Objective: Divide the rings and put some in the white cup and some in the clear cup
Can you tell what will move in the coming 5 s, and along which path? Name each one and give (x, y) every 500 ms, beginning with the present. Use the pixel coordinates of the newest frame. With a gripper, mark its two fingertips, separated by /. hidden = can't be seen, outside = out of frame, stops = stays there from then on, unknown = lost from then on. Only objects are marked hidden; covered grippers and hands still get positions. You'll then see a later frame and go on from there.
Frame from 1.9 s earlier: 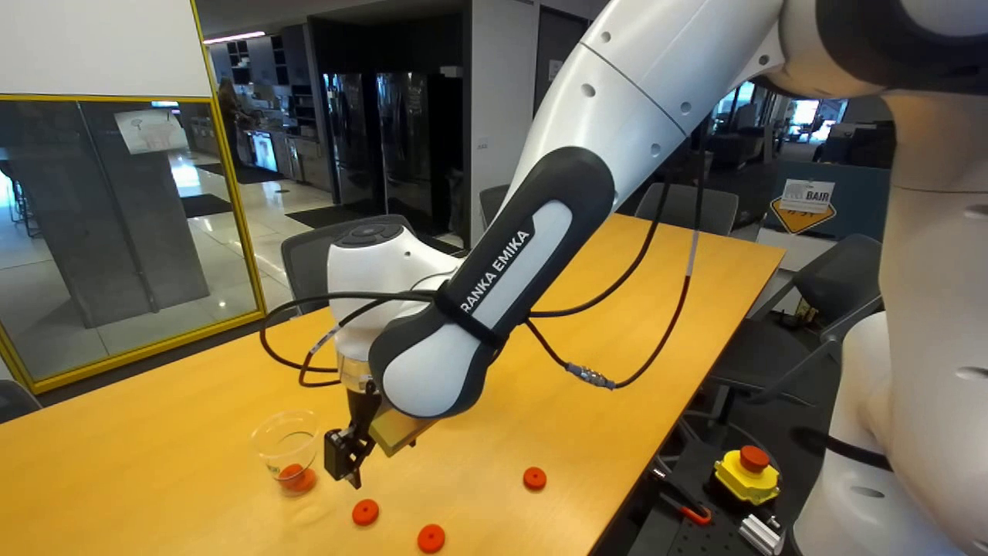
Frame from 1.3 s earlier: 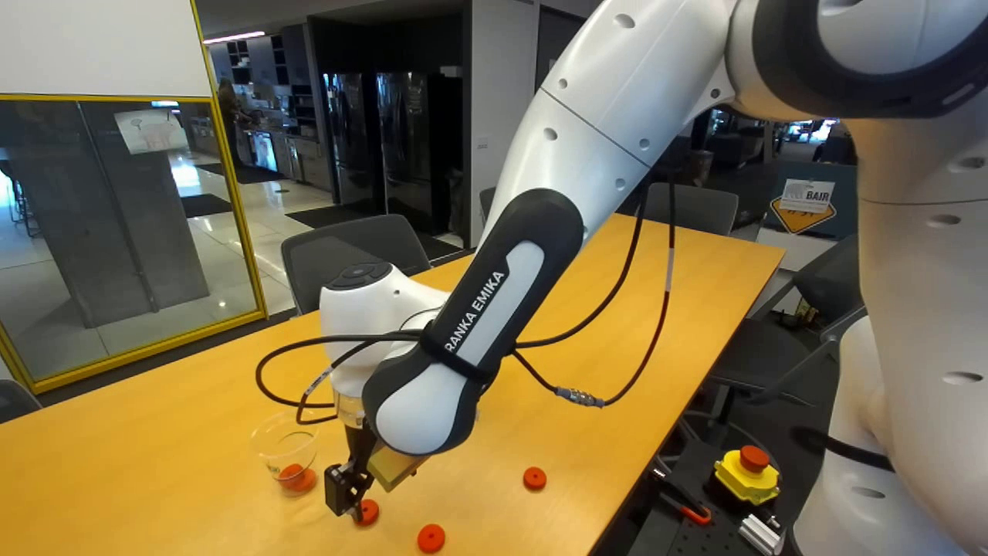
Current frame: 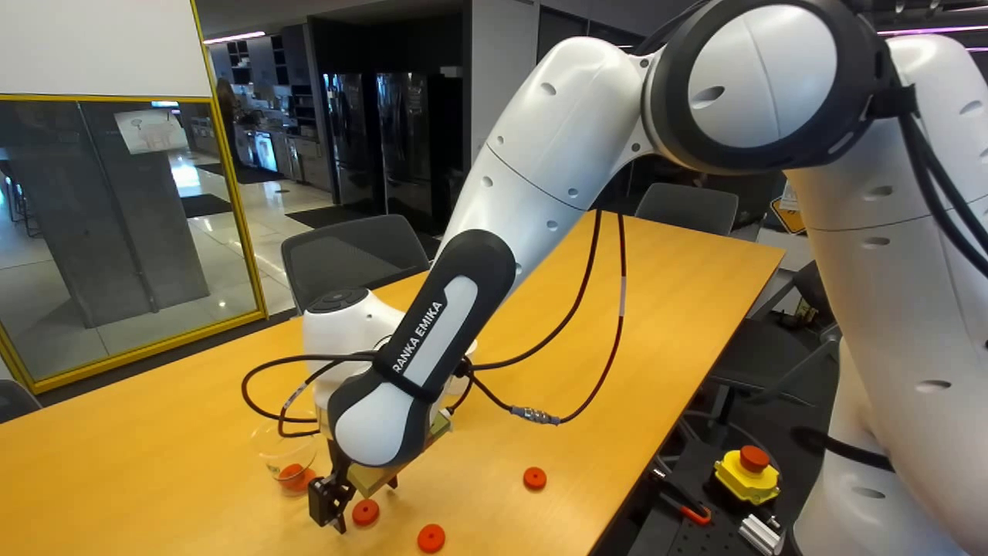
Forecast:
red ring: (366, 513) (366, 513) (367, 512) (372, 507) (366, 469) (343, 403) (314, 413) (291, 418) (292, 441) (295, 470) (295, 476)
gripper: (389, 485)/(342, 527) (392, 484)/(345, 525) (391, 486)/(347, 525) (380, 496)/(359, 514) (375, 460)/(354, 477) (353, 391)/(331, 405) (323, 403)/(299, 419) (301, 409)/(276, 425) (297, 409)/(270, 428) (309, 391)/(256, 428) (338, 381)/(281, 417)

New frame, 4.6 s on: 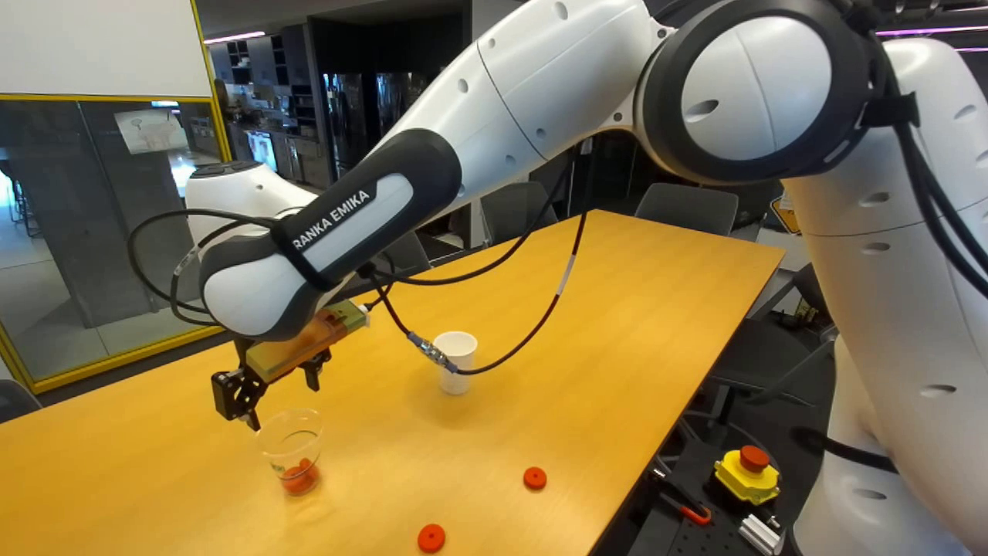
gripper: (312, 387)/(258, 424) (350, 386)/(293, 422) (417, 427)/(361, 464) (447, 462)/(394, 497) (457, 492)/(405, 528) (459, 511)/(407, 549) (462, 520)/outside (460, 520)/outside (460, 519)/(408, 554) (453, 526)/(417, 550) (442, 522)/(419, 538)

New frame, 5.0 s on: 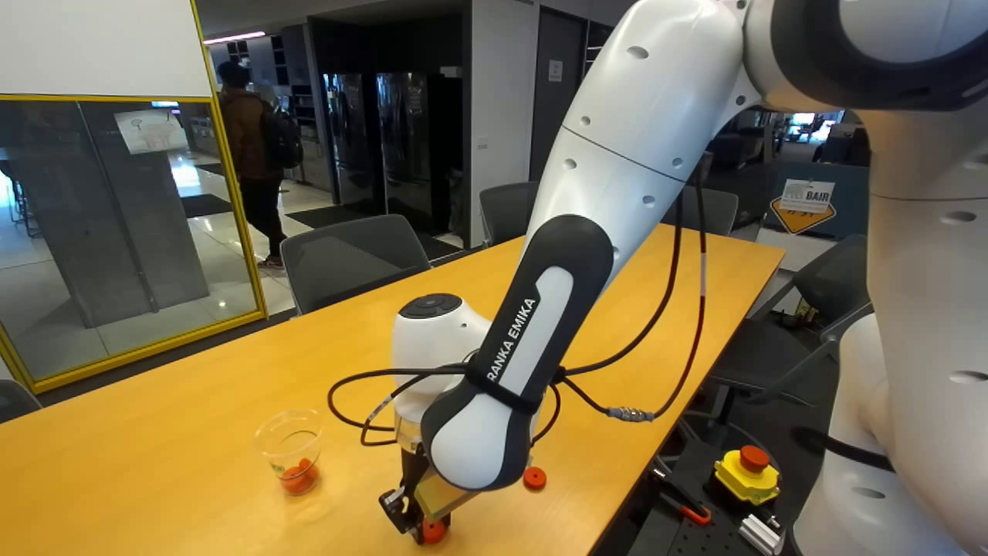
red ring: (432, 530) (393, 441) (338, 388) (299, 401) (286, 407) (288, 419) (291, 447) (292, 469) stops
gripper: (442, 522)/(419, 538) (405, 432)/(382, 445) (351, 382)/(326, 394) (312, 394)/(287, 408) (298, 399)/(273, 414) (303, 408)/(279, 424) (311, 403)/(267, 431) (328, 373)/(274, 404) (408, 357)/(360, 384) (482, 388)/(440, 415) (520, 417)/(480, 444)

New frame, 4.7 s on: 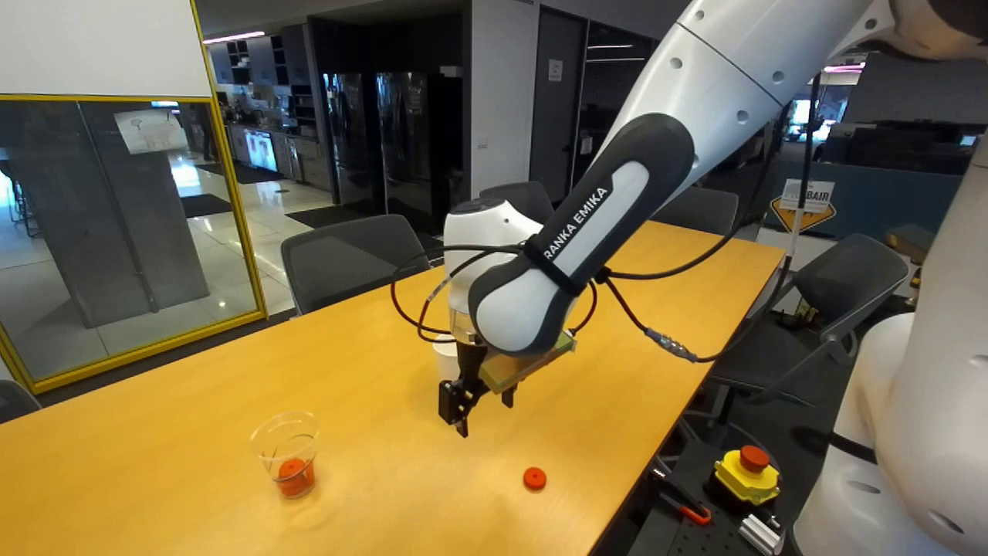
red ring: (534, 479) (534, 479) (534, 479) (534, 479) (534, 479) (534, 479) (534, 479) (504, 453) (474, 427) (426, 411) (366, 402)
gripper: (505, 404)/(464, 432) (528, 425)/(489, 451) (537, 440)/(497, 464) (547, 453)/(508, 479) (552, 458)/(513, 483) (555, 462)/(515, 487) (547, 469)/(521, 485) (541, 469)/(523, 480) (501, 430)/(482, 441) (426, 385)/(405, 397) (372, 371)/(351, 384)

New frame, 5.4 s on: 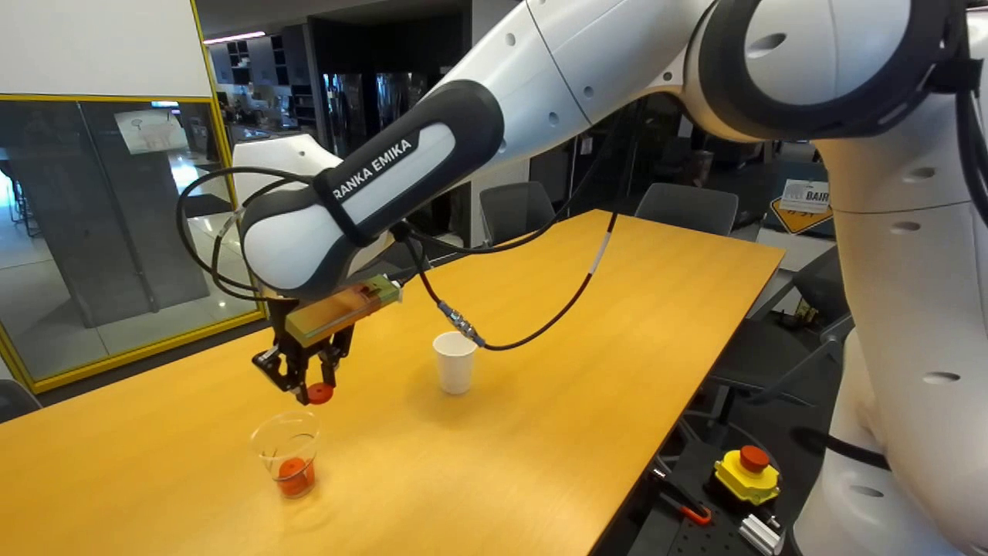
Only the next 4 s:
red ring: (318, 394) (289, 410) (282, 422) (288, 463) stops
gripper: (328, 384)/(305, 399) (298, 402)/(273, 418) (291, 410)/(267, 427) (303, 396)/(252, 431) (329, 356)/(278, 389) (417, 328)/(377, 360) (504, 322)/(475, 358) (570, 305)/(535, 334) (612, 298)/(576, 325)

